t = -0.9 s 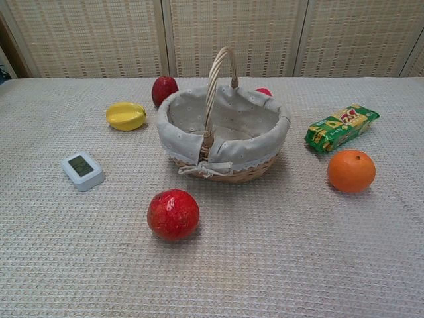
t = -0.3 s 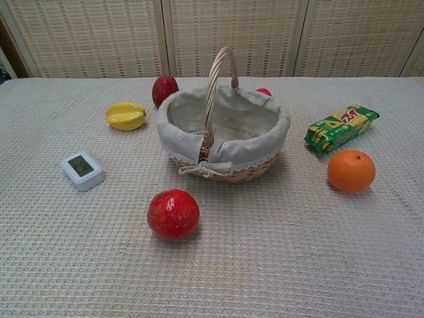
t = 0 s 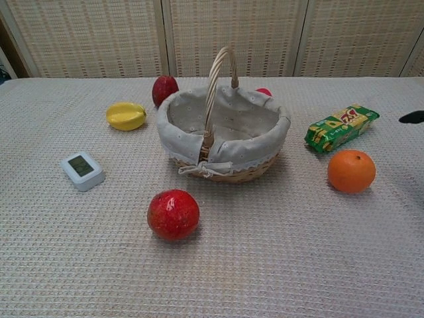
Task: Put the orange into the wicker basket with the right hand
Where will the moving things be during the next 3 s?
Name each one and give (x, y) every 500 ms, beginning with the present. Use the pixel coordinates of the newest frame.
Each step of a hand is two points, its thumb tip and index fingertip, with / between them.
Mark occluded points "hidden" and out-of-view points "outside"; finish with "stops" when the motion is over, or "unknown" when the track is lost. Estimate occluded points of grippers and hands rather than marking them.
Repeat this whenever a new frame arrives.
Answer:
orange: (351, 171) (351, 171) (351, 171) (349, 141) (331, 78) (274, 84) (247, 134)
right robot hand: (423, 195)/(399, 120) (353, 199)/(333, 133) (349, 200)/(331, 138) (337, 159)/(328, 102) (312, 88)/(311, 37) (254, 94)/(255, 56) (239, 121)/(239, 62)

